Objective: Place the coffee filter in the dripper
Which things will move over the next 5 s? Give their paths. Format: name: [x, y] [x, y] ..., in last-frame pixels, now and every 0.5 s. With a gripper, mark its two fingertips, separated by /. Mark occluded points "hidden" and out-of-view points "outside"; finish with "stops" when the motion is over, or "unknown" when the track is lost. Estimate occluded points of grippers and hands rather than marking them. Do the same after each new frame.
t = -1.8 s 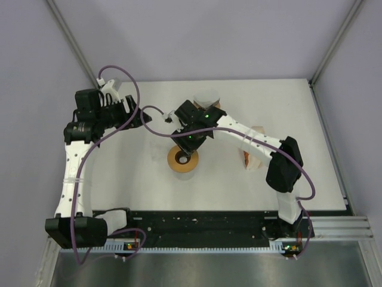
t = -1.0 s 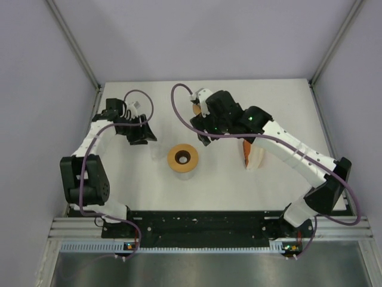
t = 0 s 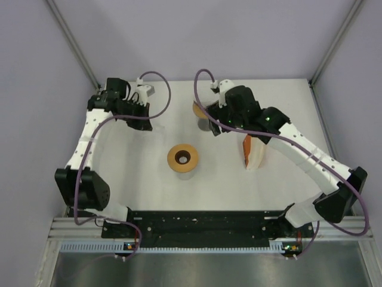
clear glass dripper cone: [156, 130] [157, 127] hidden hidden [178, 133] [180, 140] [181, 144] [181, 145] [182, 148] [184, 152] [184, 152]
robot's left gripper: [152, 129]/[152, 129] [153, 144]/[153, 144] [154, 144]/[154, 144] [156, 144]/[156, 144] [154, 127]/[158, 141] [151, 118]/[166, 126] [166, 139]/[174, 139] [171, 141]/[171, 141] [171, 146]/[171, 146] stops
robot's right gripper: [210, 126]/[225, 118] [191, 103]/[205, 97] [162, 124]/[172, 118] [163, 127]/[164, 126] [174, 126]/[175, 126] [185, 132]/[185, 132] [185, 138]/[185, 138] [186, 139]/[186, 139] [186, 144]/[187, 143] stops

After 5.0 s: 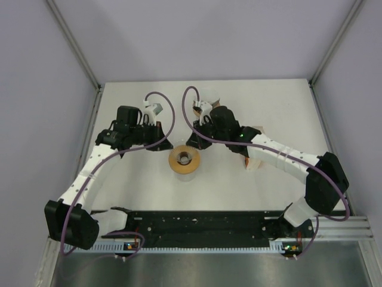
white paper coffee filter: [257, 148] [257, 148] [257, 148] [257, 148] [257, 148] [257, 148] [257, 148] [257, 148] [256, 148] [255, 145] [248, 116]
robot's left gripper: [172, 147]/[172, 147] [172, 148]/[172, 148] [172, 145]/[172, 145] [170, 146]/[172, 147] [162, 136]/[172, 140] [157, 130]/[168, 134] [157, 131]/[168, 135] [158, 131]/[168, 135] [158, 131]/[169, 135] [158, 132]/[169, 136] [155, 128]/[166, 132]
robot's right gripper: [187, 144]/[188, 144] [187, 143]/[187, 143] [186, 142]/[187, 142] [184, 146]/[189, 142] [194, 129]/[202, 125] [254, 138]/[259, 139] [255, 145]/[258, 146] [253, 145]/[256, 146] [253, 146]/[254, 147] [255, 142]/[255, 142] [254, 114]/[254, 114]

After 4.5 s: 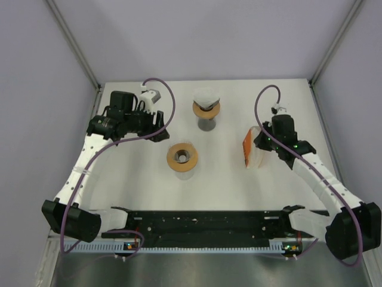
white paper coffee filter: [255, 145] [247, 114] hidden hidden hidden hidden [178, 144] [177, 145] [177, 147] stops
robot's left gripper: [158, 131]/[169, 136] [154, 127]/[165, 131] [144, 120]/[156, 122] [151, 123]/[162, 126] [173, 133]/[185, 142] [176, 140]/[180, 143] [173, 140]/[173, 140] [173, 145]/[173, 145] stops
robot's right gripper: [255, 140]/[256, 140] [249, 113]/[249, 113] [190, 139]/[190, 138] [183, 148]/[183, 147] [181, 150]/[181, 150] [180, 151]/[180, 151] [184, 155]/[184, 155] [184, 167]/[180, 155] [179, 143]/[180, 142] [176, 143]/[176, 142] [184, 150]/[185, 150]

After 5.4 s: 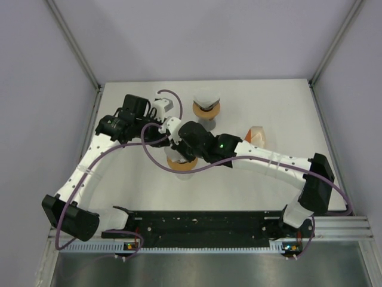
robot's left gripper: [170, 143]/[170, 143] [156, 134]/[165, 137] [151, 135]/[162, 137] [147, 139]/[159, 139] [151, 146]/[161, 145] [154, 145]/[163, 142] [154, 147]/[162, 141] [155, 147]/[161, 142] [156, 146]/[162, 140] [160, 144]/[162, 141] [161, 145]/[163, 142]
robot's right gripper: [181, 150]/[181, 149] [178, 150]/[178, 150] [178, 152]/[178, 151] [176, 155]/[176, 155] [180, 158]/[180, 158] [179, 157]/[179, 157] [175, 156]/[176, 156] [177, 158]/[177, 157] [178, 158]/[178, 158] [179, 158]/[180, 158] [180, 158]/[182, 156]

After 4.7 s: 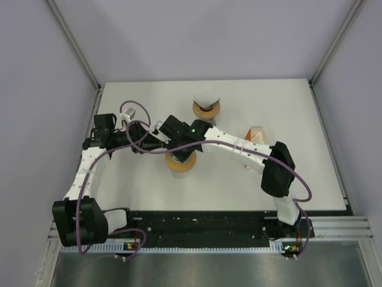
robot's left gripper: [161, 145]/[163, 142] [161, 145]/[163, 142] [162, 146]/[163, 143] [162, 146]/[164, 143] [162, 147]/[164, 143] [161, 139]/[164, 136] [167, 138]/[172, 138] [164, 142]/[170, 142] [164, 146]/[170, 146] stops
robot's right gripper: [180, 158]/[181, 156] [179, 157]/[182, 153] [182, 153]/[184, 150] [185, 150]/[185, 150] [185, 146]/[187, 145] [185, 138]/[188, 134] [194, 141]/[208, 132] [188, 142]/[201, 135] [188, 148]/[201, 141] [188, 147]/[200, 139] [179, 146]/[189, 129]

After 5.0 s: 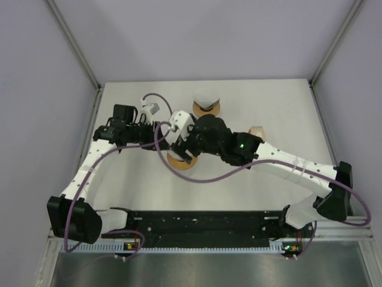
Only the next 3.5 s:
robot's left gripper: [165, 146]/[170, 147] [165, 147]/[170, 148] [165, 147]/[170, 148] [165, 147]/[170, 148] [165, 146]/[170, 147] [163, 141]/[170, 142] [153, 128]/[162, 130] [119, 123]/[140, 124]
robot's right gripper: [175, 150]/[185, 132] [171, 165]/[176, 147] [172, 162]/[173, 157] [172, 160]/[172, 158] [171, 169]/[174, 154] [173, 164]/[177, 144] [203, 137]/[215, 127] [263, 115]/[280, 118]

